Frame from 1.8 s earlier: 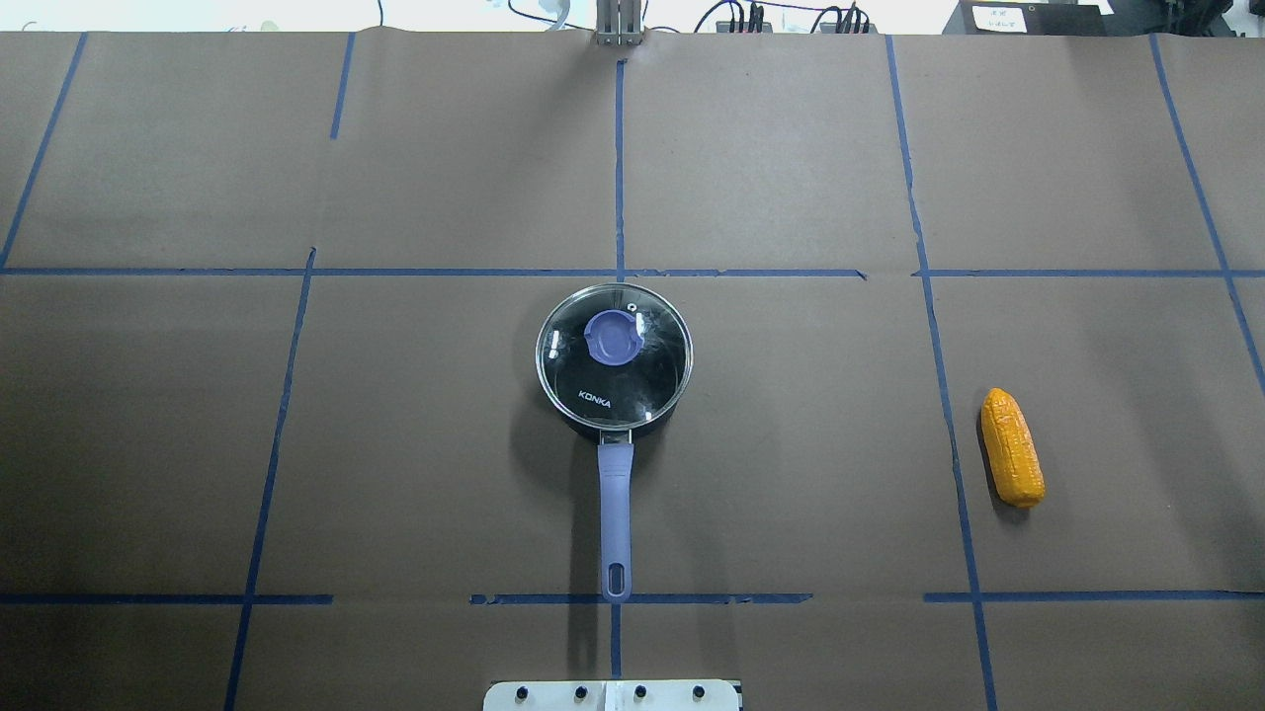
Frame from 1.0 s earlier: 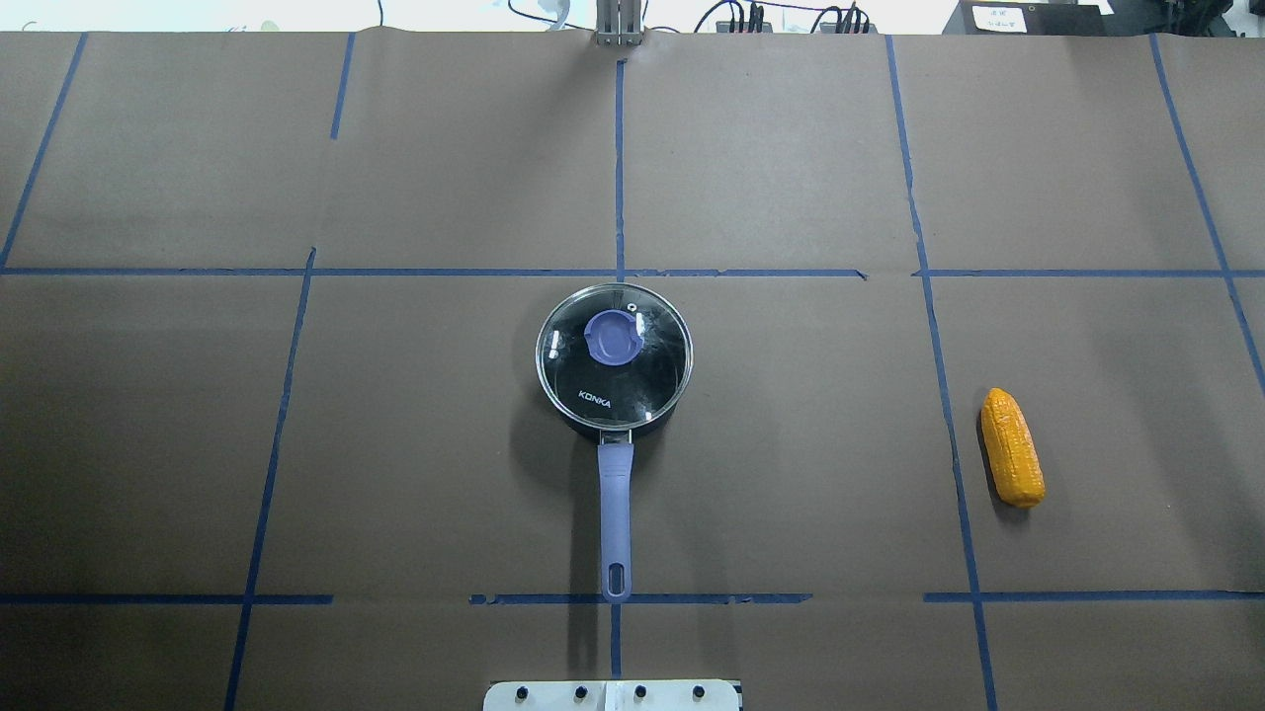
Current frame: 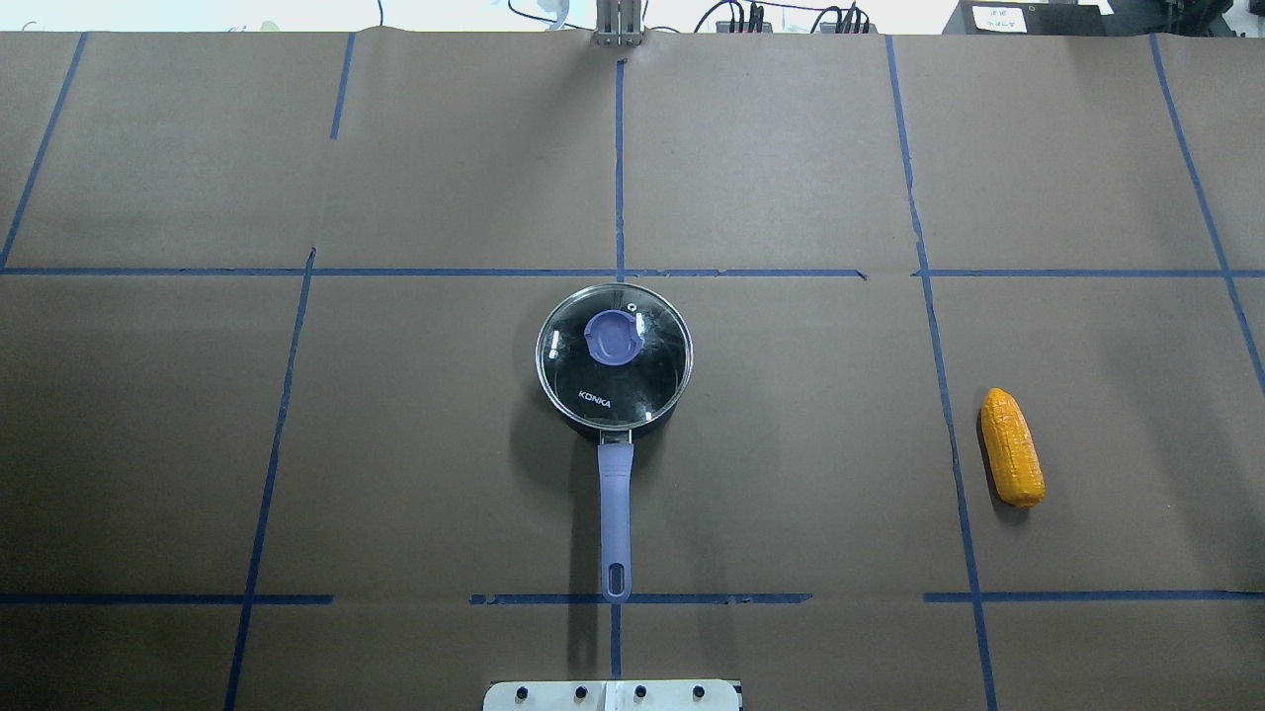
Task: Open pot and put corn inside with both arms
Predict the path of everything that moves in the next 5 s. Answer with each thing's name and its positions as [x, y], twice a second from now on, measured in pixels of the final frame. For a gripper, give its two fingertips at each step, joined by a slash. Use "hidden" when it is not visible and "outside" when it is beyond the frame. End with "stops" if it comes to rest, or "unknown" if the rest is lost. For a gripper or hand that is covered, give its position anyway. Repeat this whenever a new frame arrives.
glass lid with purple knob: [615, 355] [615, 355] [615, 355] [615, 355] [615, 355] [615, 355] [615, 355] [618, 355] [595, 343] [528, 351] [444, 370]
robot's left gripper: outside outside [98, 299]/[178, 297] [379, 394]/[466, 389] [514, 383]/[600, 373] [575, 350]/[657, 341] [578, 347]/[657, 339] [586, 346]/[643, 340] [583, 327]/[639, 320] [431, 321]/[489, 321] [354, 355]/[407, 358]

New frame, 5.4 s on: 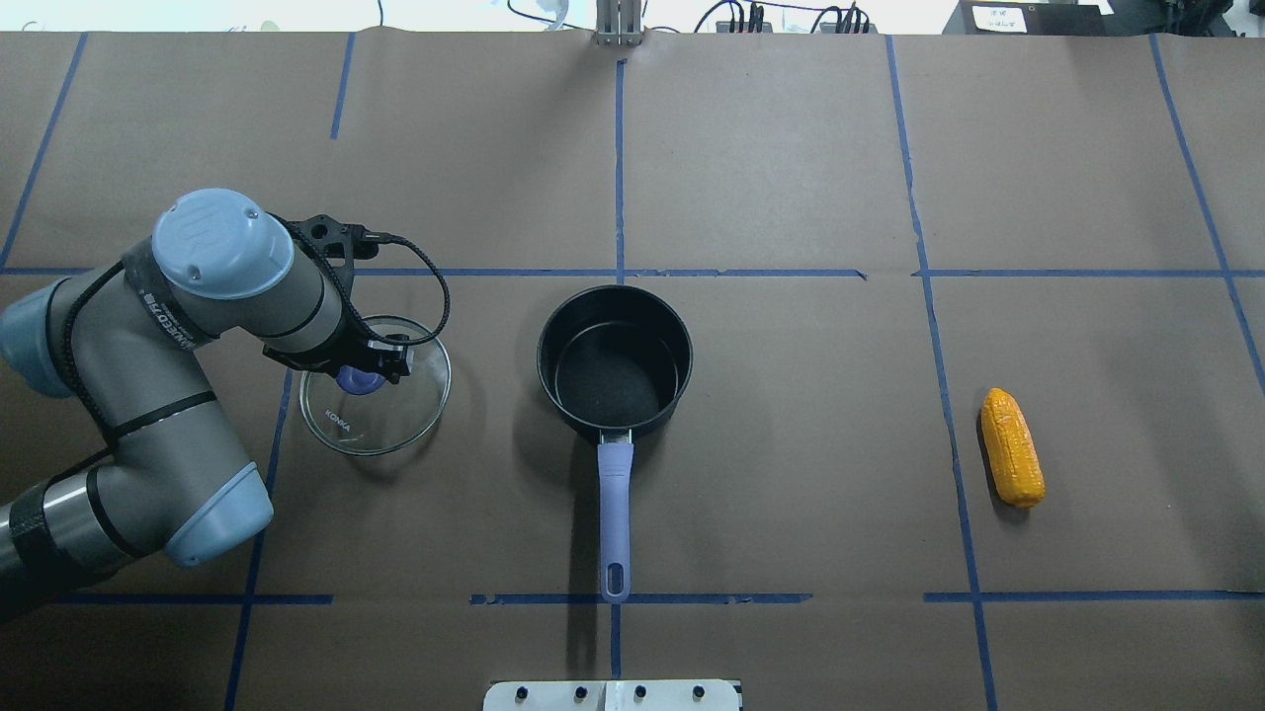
yellow corn cob: [1012, 446] [1012, 446] [1012, 446] [1012, 446] [1012, 446] [1011, 446] [979, 433] [810, 372] [687, 352] [618, 347] [625, 366]
robot's left gripper: [343, 372]/[393, 375] [320, 383]/[386, 387] [272, 358]/[350, 359] [183, 347]/[263, 350] [172, 347]/[253, 350] stops
robot's right gripper: outside outside [1257, 363]/outside [1063, 377]/[1134, 384] [994, 419]/[1065, 423] [983, 444]/[1051, 444] [978, 443]/[1007, 443] [777, 365]/[807, 373] [617, 320]/[648, 333] [604, 332]/[634, 344] [597, 340]/[648, 359]

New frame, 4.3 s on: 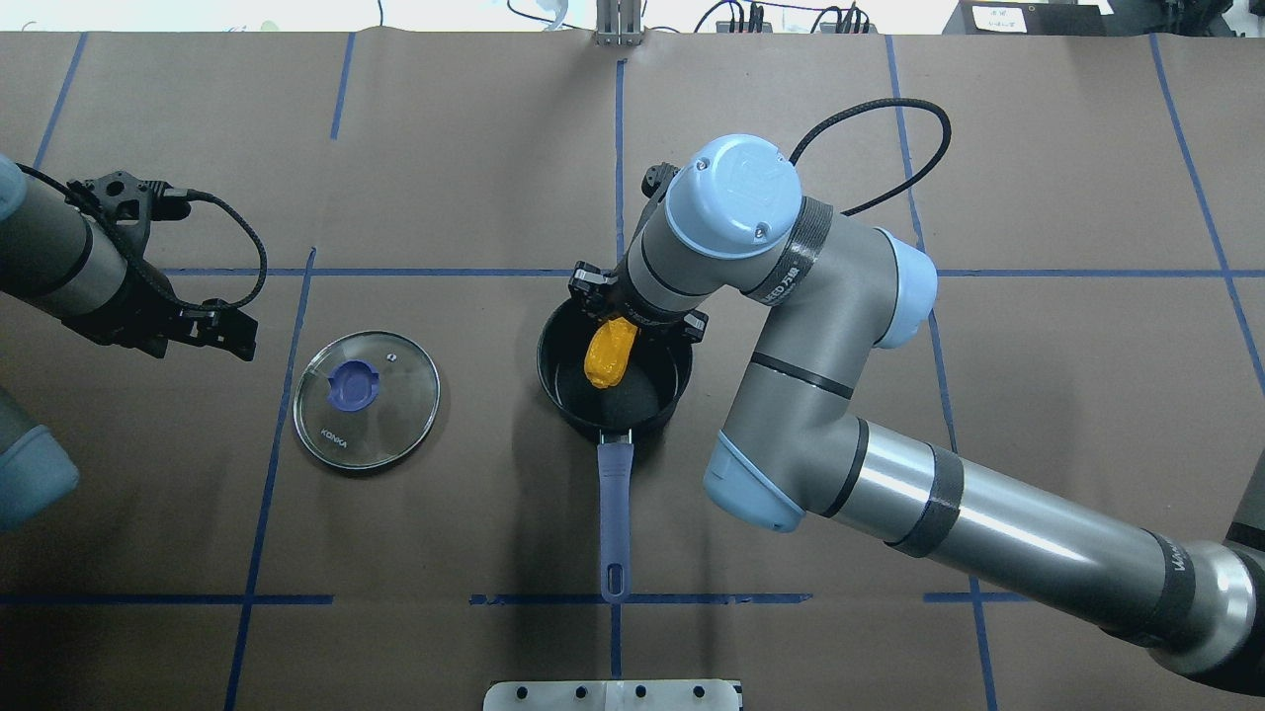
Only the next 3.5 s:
yellow corn cob: [615, 340] [622, 358] [629, 377] stops
robot's left gripper: [166, 349]/[248, 352] [165, 348]/[247, 351] [139, 342]/[221, 350] [5, 292]/[86, 311] outside outside outside outside
robot's right gripper: [602, 325]/[632, 338] [603, 341]/[635, 353] [641, 332]/[713, 361] [912, 301]/[986, 315] [1200, 284]/outside outside outside outside

